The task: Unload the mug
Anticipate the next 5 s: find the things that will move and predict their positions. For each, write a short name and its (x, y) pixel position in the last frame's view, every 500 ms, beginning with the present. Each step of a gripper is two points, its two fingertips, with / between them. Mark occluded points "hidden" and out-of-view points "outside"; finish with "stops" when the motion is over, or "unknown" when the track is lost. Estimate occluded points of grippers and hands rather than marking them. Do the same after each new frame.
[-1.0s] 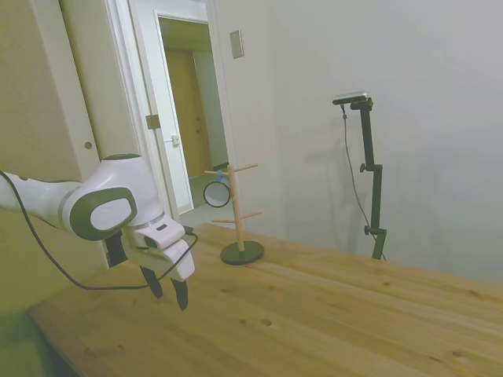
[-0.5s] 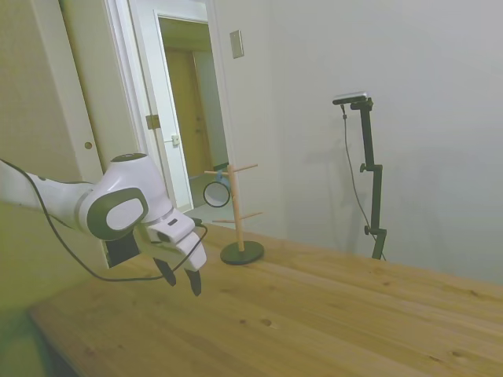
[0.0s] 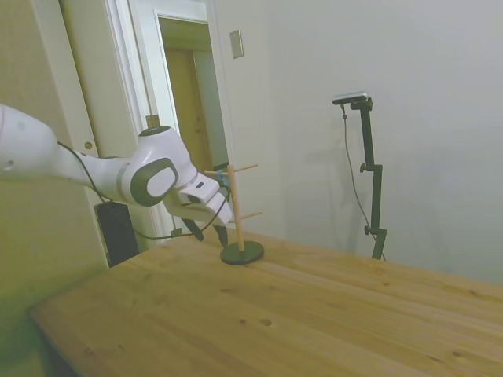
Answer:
blue enamel mug: (218, 192) (218, 192) (218, 192) (218, 192) (218, 192) (218, 192) (217, 191) (216, 190) (214, 188) (206, 185) (195, 185)
gripper: (225, 245)/(203, 239) (226, 215)/(205, 210) (218, 208)/(197, 203) (221, 200)/(201, 196) (219, 195)/(199, 191) (219, 194)/(199, 191) (215, 193)/(203, 192) (211, 193)/(207, 192) (206, 191)/(206, 191) (198, 186)/(198, 186) (186, 185)/(186, 185)

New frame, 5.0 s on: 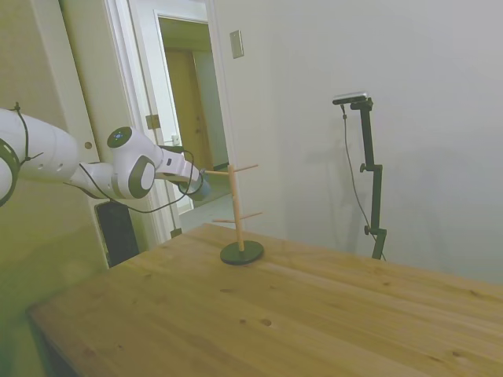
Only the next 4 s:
blue enamel mug: (195, 185) (170, 212) (209, 232) (257, 253) (309, 277) (320, 289) (322, 294) stops
gripper: (186, 185)/(186, 185) (161, 206)/(161, 206) (196, 229)/(196, 229) (247, 252)/(247, 252) (297, 274)/(297, 274) (312, 290)/(312, 290) (311, 290)/(311, 290) (309, 289)/(309, 289) (310, 281)/(303, 278)

